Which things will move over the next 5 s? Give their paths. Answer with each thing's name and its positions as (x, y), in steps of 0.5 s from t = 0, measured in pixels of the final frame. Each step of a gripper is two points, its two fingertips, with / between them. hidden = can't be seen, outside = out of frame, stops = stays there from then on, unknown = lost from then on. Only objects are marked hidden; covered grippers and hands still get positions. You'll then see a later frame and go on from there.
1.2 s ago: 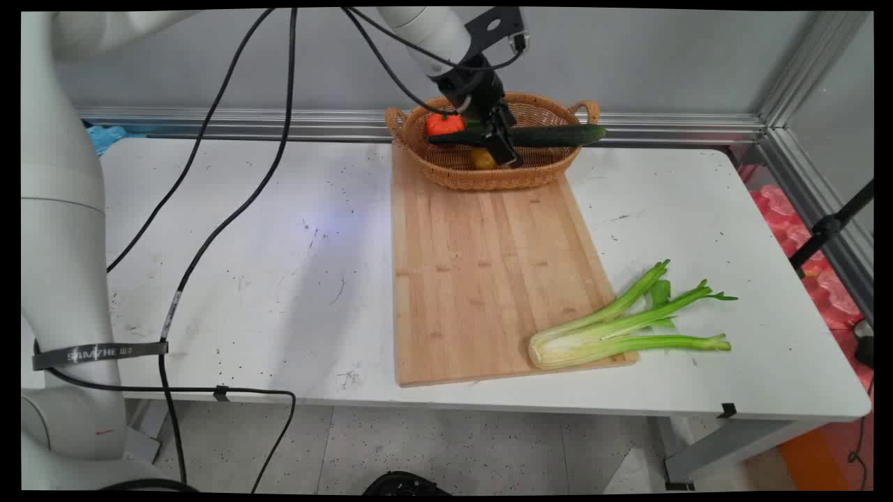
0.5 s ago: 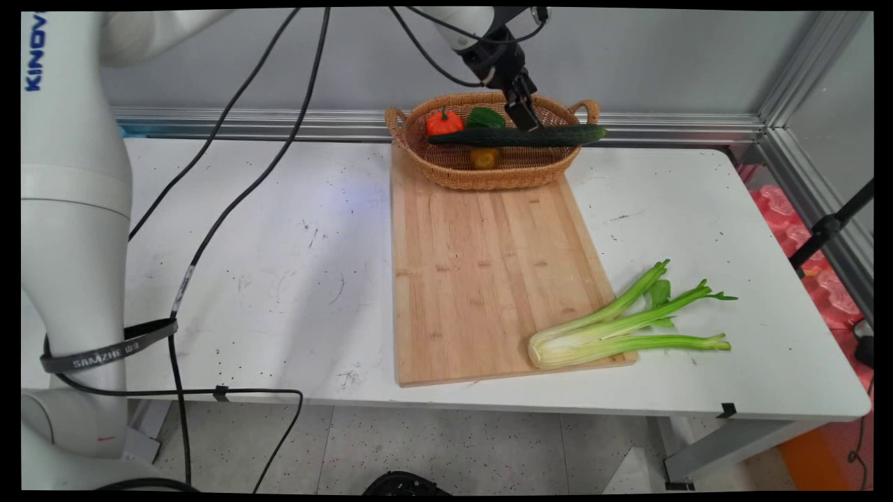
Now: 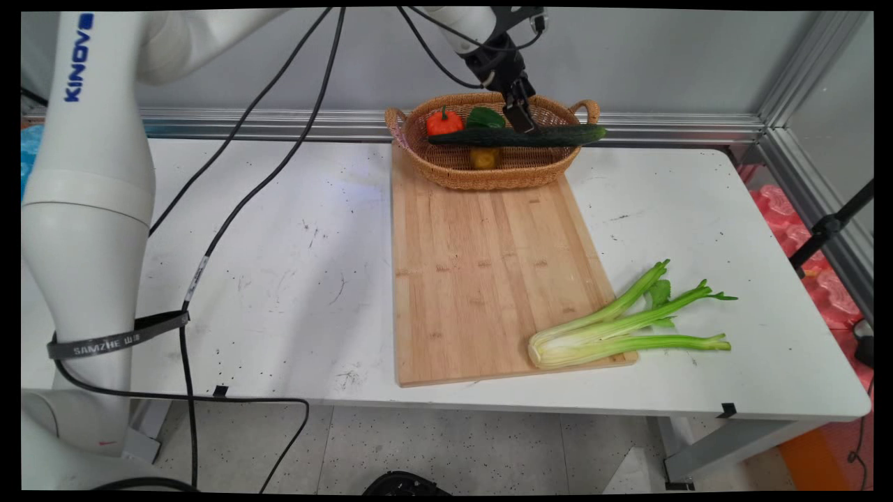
dark green cucumber: (519, 135) (519, 135) (519, 135) (517, 134) (523, 125) (531, 110) (545, 103) (576, 114) (600, 136) (589, 176) (565, 210)
black robot gripper: (525, 131)/(516, 113) (522, 145)/(514, 125) (520, 152)/(511, 130) (516, 154)/(509, 133) (517, 149)/(511, 128) (530, 138)/(522, 118) (548, 133)/(540, 113) (578, 149)/(569, 125) (602, 174)/(592, 149) (596, 215)/(586, 187) (580, 245)/(570, 217)

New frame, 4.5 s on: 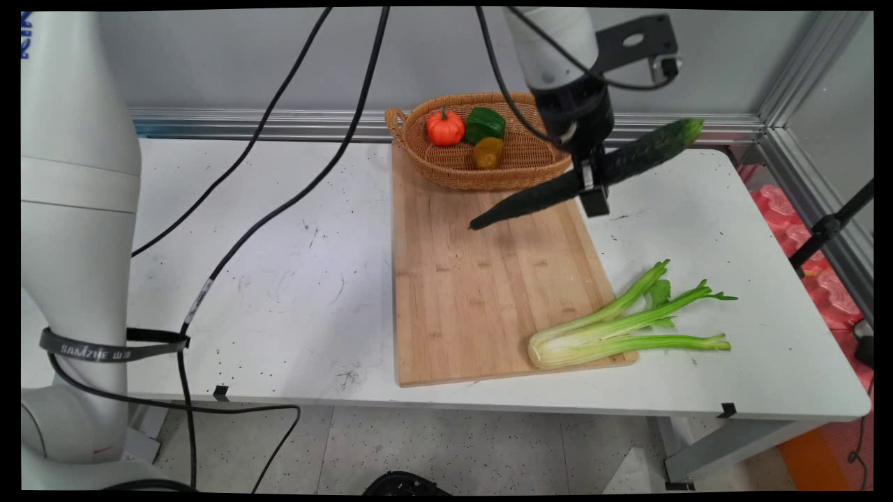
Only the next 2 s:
dark green cucumber: (590, 174) (567, 207) (547, 234) (534, 249) (521, 265)
black robot gripper: (597, 213)/(587, 185) (581, 243)/(571, 215) (568, 266)/(557, 238) (559, 280)/(548, 252) (549, 293)/(538, 266)

